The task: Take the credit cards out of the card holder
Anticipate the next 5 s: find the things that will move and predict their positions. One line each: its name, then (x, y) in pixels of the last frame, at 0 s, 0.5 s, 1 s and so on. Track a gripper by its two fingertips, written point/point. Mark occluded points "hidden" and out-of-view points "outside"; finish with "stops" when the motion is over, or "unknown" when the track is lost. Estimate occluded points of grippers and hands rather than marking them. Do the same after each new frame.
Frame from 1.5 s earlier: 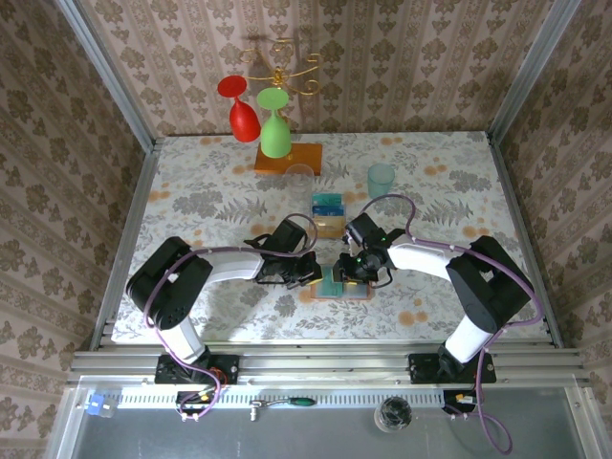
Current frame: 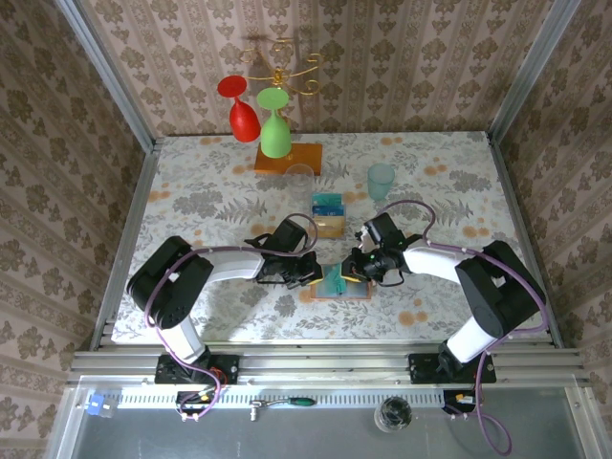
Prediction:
teal credit card: (336, 279) (344, 281) (349, 281) (347, 280) (348, 279) (347, 273) (345, 257) (343, 238) (339, 217) (334, 194) (332, 198)
brown card holder: (341, 282) (341, 282) (341, 282) (341, 282) (341, 282) (338, 282) (331, 282) stops
robot's left gripper: (321, 278)/(321, 278) (321, 278)/(321, 278) (321, 278)/(321, 278) (321, 278)/(322, 278) (328, 279)/(328, 279) (326, 279)/(326, 279) (313, 279)/(314, 279) (310, 278)/(311, 278) (299, 270)/(300, 270) (288, 269)/(289, 268) (283, 268)/(284, 267)
robot's right gripper: (342, 274)/(344, 275) (352, 277)/(354, 278) (356, 277)/(358, 277) (351, 275)/(353, 276) (349, 278)/(351, 278) (350, 272)/(350, 272) (348, 254)/(348, 254) (347, 238)/(347, 238) (340, 211)/(340, 211) (335, 189)/(335, 189) (333, 195)/(333, 193)

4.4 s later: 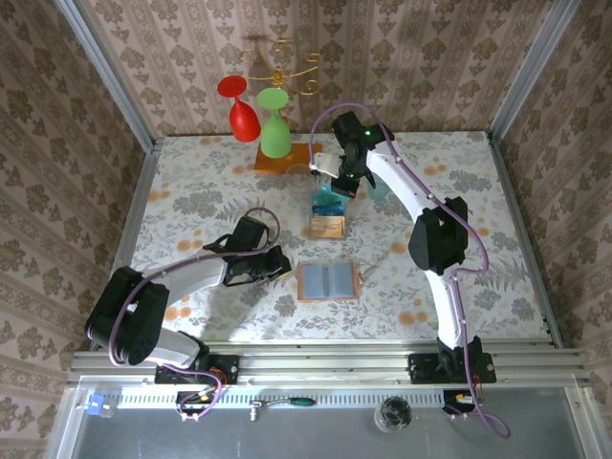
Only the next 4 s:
robot's left gripper: (289, 270)/(290, 269) (284, 268)/(285, 267) (273, 272)/(276, 271) (238, 266)/(262, 257) (203, 259)/(235, 250) (176, 236)/(210, 229) (171, 234)/(205, 230) (183, 224)/(215, 222) (182, 220)/(215, 219)
robot's right gripper: (337, 190)/(337, 190) (333, 193)/(333, 192) (333, 198)/(335, 192) (341, 216)/(354, 200) (369, 231)/(397, 213) (399, 227)/(431, 220) (408, 208)/(442, 207) stops

